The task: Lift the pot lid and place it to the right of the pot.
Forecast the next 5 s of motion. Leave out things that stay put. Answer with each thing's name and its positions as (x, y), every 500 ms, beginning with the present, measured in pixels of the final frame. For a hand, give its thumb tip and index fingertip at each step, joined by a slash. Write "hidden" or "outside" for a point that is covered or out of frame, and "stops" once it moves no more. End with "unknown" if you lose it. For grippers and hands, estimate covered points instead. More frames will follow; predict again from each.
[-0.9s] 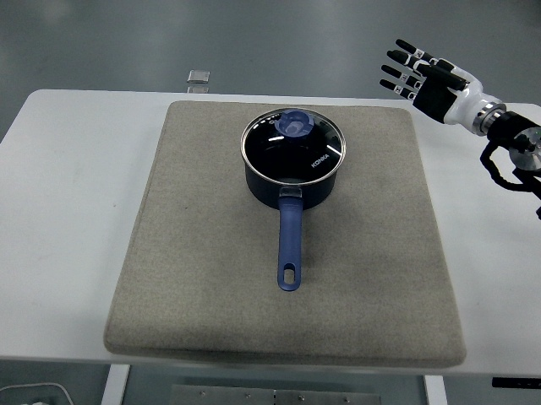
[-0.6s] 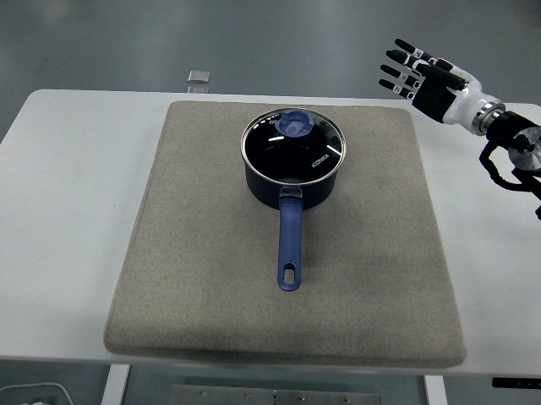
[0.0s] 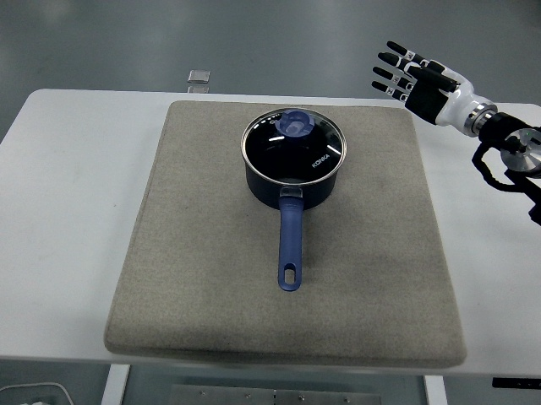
glass pot lid with blue knob: (293, 146) (293, 146) (293, 146) (293, 146) (293, 146) (293, 146) (293, 146) (293, 146) (293, 145) (291, 138) (344, 109)
five-fingered robot hand: (410, 70)/(389, 44) (409, 74)/(388, 48) (402, 86)/(382, 58) (358, 69)/(364, 38) (330, 93)/(322, 47) (312, 118)/(287, 66) (312, 140)/(273, 97) (307, 142)/(269, 108) (305, 141)/(273, 115) (302, 133)/(273, 109) (349, 104)/(327, 78)

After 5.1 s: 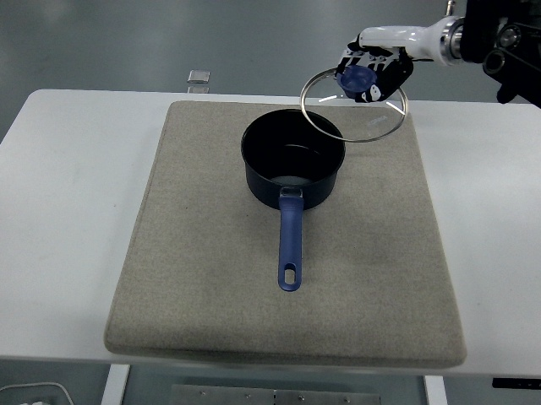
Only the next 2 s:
glass pot lid with blue knob: (354, 104) (399, 125) (385, 144) (380, 153) (380, 153)
five-fingered robot hand: (358, 99)/(338, 73) (401, 120)/(388, 96) (390, 138)/(377, 107) (384, 128)/(375, 86) (373, 78)/(375, 45)

